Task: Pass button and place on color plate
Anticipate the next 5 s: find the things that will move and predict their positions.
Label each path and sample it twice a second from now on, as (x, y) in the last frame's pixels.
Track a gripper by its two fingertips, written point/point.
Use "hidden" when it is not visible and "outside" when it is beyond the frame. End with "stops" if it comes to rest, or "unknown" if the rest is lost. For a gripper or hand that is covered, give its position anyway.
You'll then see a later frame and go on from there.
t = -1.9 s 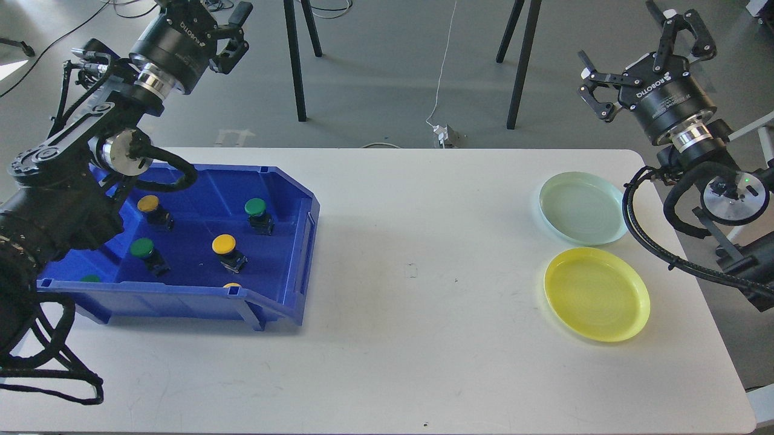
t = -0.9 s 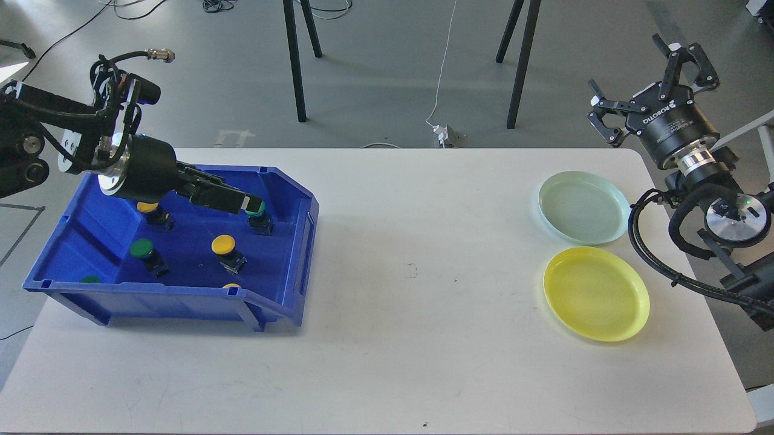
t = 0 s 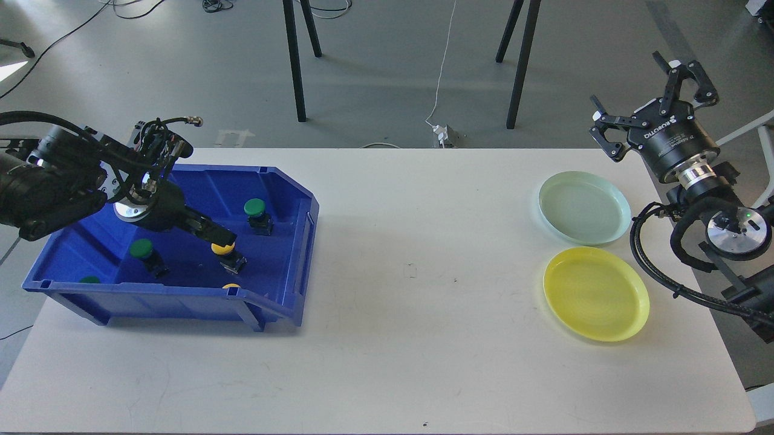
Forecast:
yellow push button: (229, 254) (229, 254) (229, 254) (229, 254) (230, 240) (228, 204) (273, 117) (434, 189) (459, 180) stops
robot's left gripper: (225, 238)/(187, 220) (237, 243)/(200, 226) (242, 249)/(206, 232) (240, 253)/(216, 242) (230, 251)/(228, 249) (224, 205)/(221, 204) (237, 91)/(234, 93) (433, 183)/(431, 186) (446, 171)/(444, 176) stops
robot's right gripper: (654, 52)/(596, 92) (651, 61)/(594, 100) (651, 67)/(594, 106) (649, 79)/(594, 117) (650, 80)/(594, 118) (659, 86)/(602, 122) (661, 87)/(605, 125) (593, 98)/(554, 149) (515, 139)/(488, 191) (502, 130)/(469, 184) (486, 144)/(457, 197)

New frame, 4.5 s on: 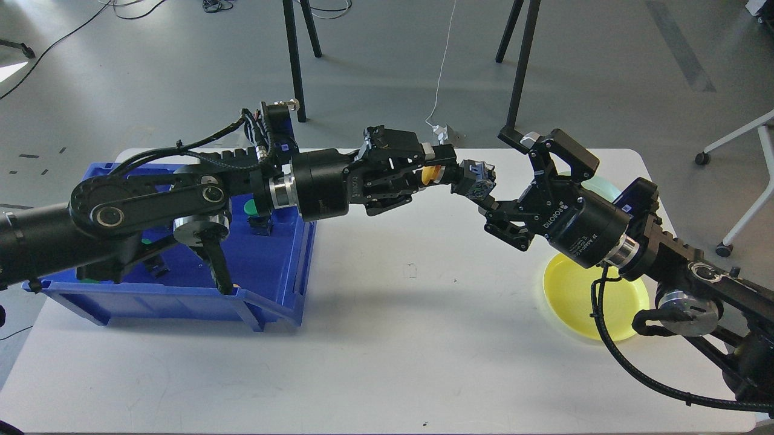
yellow push button: (460, 178) (460, 176) (462, 178) (460, 180) (461, 182) (551, 191) (599, 231) (609, 271) (607, 290) (596, 306) (594, 308)
robot's left gripper: (446, 170)/(445, 175) (446, 169)/(445, 174) (448, 170)/(447, 174) (448, 170)/(447, 175) (450, 157)/(439, 192) (450, 155)/(439, 192) (451, 155)/(439, 192) (450, 155)/(439, 192) (450, 155)/(439, 192) (433, 130)/(423, 170) (220, 115)/(200, 140)
robot's right gripper: (500, 132)/(467, 186) (485, 145)/(456, 198) (463, 159)/(451, 182) (457, 167)/(452, 175) (458, 172)/(457, 174) (531, 174)/(531, 176) (651, 241)/(652, 242) (621, 269)/(631, 274) (609, 270)/(628, 281) (623, 219)/(643, 239) (738, 4)/(692, 57)

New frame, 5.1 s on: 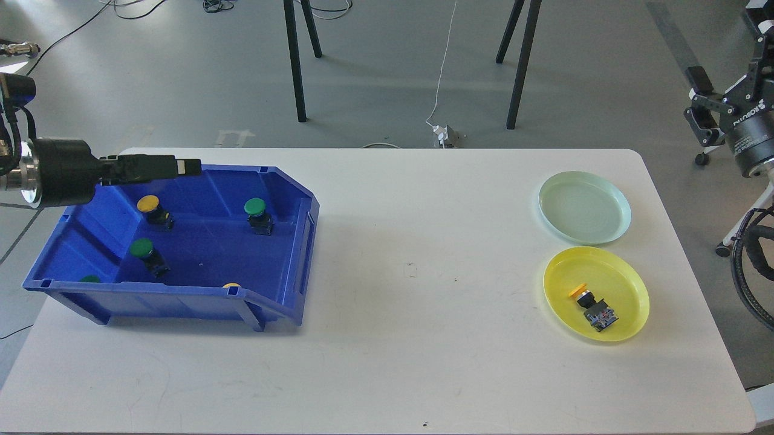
green push button: (149, 257) (145, 257) (137, 257) (137, 257) (137, 257) (137, 257) (141, 257) (147, 256) (151, 249) (159, 179) (231, 118)
robot's left gripper: (195, 165)/(164, 172) (141, 226)/(97, 221) (130, 243)/(84, 240) (154, 245)/(111, 242) (153, 245)/(110, 241) (147, 251)/(105, 247) (147, 253)/(110, 249) (140, 254)/(133, 253) (144, 251)/(140, 250) (120, 195)/(116, 195) (247, 75)/(246, 77)
robot's right gripper: (748, 7)/(695, 60) outside/(715, 64) outside/(714, 75) outside/(712, 86) outside/(706, 90) outside/(705, 96) outside/(704, 105) outside/(703, 111) outside/(702, 117) outside/(701, 118) (765, 74)/(692, 118)

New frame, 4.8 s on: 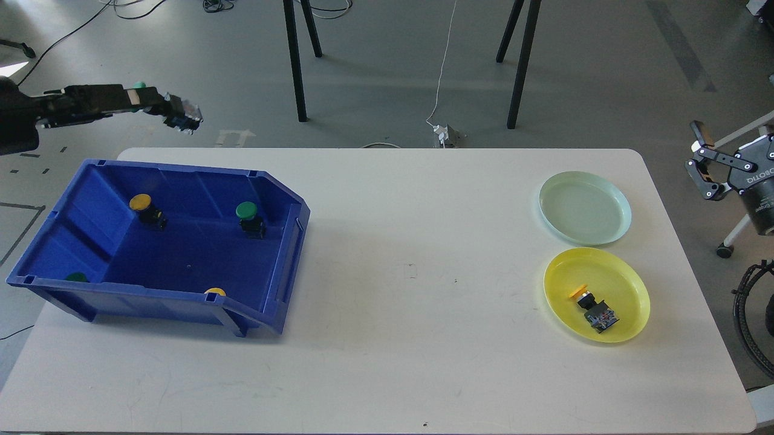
green push button: (168, 106) (312, 134) (389, 148) (388, 147) (387, 146) (386, 146) (385, 146) (384, 146) (432, 128) (567, 156) (630, 200)
robot's left gripper: (143, 105)/(140, 106) (367, 137)/(366, 140) (373, 144)/(372, 147) (370, 142)/(369, 145) (370, 142)/(368, 145) (368, 141)/(367, 144) (368, 140)/(367, 144) (368, 140)/(366, 144) (358, 111)/(351, 146) (354, 105)/(348, 142) (354, 104)/(349, 141)
robot's right gripper: (771, 74)/(698, 117) (687, 94)/(631, 141) (473, 136)/(450, 184) (437, 118)/(412, 168) (398, 112)/(378, 159) (390, 122)/(375, 159) (397, 128)/(386, 155) (388, 141)/(387, 143) (410, 126)/(410, 127) (591, 155)/(591, 155) (635, 197)/(635, 197)

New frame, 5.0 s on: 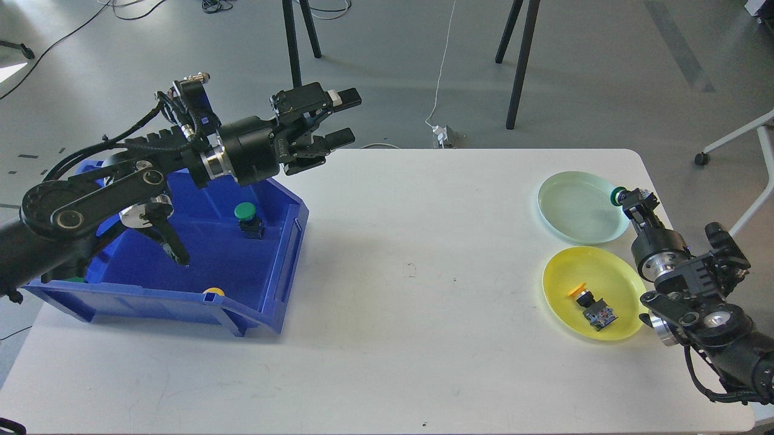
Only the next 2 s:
green push button: (630, 201) (622, 195) (595, 221) (579, 219) (579, 219)
robot's left gripper: (354, 104)/(349, 141) (354, 104)/(349, 141) (354, 104)/(348, 141) (327, 85)/(326, 126) outside/(221, 53)
robot's right gripper: (635, 198)/(636, 198) (624, 186)/(636, 197) (620, 186)/(637, 201) (603, 89)/(602, 119) outside/(600, 34)

